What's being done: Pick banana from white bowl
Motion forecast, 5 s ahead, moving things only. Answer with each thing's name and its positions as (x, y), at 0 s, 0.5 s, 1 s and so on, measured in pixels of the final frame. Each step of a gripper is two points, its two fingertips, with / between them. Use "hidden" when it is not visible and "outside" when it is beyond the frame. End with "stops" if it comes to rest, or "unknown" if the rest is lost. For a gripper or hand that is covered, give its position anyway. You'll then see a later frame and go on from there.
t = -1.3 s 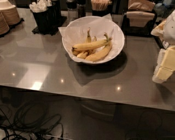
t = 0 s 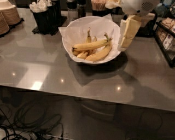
robot gripper: (106, 6)/(121, 50) (102, 9)/(115, 50) (99, 12)/(109, 49) (97, 15)/(106, 49) (96, 16)/(103, 50) (95, 21)/(101, 48) (93, 23)/(99, 48) (91, 24)/(96, 49) (89, 28)/(94, 50) (89, 32)/(92, 50) (90, 36)/(91, 52)

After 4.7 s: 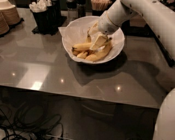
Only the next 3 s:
yellow banana: (92, 45) (92, 45) (91, 44) (91, 43) (93, 42) (98, 41) (105, 43)
robot gripper: (89, 33)/(92, 49) (90, 36)/(91, 52) (90, 38)/(91, 50) (91, 39)/(92, 46) (94, 38)/(95, 45) (98, 37)/(99, 44) (105, 38)/(106, 47)

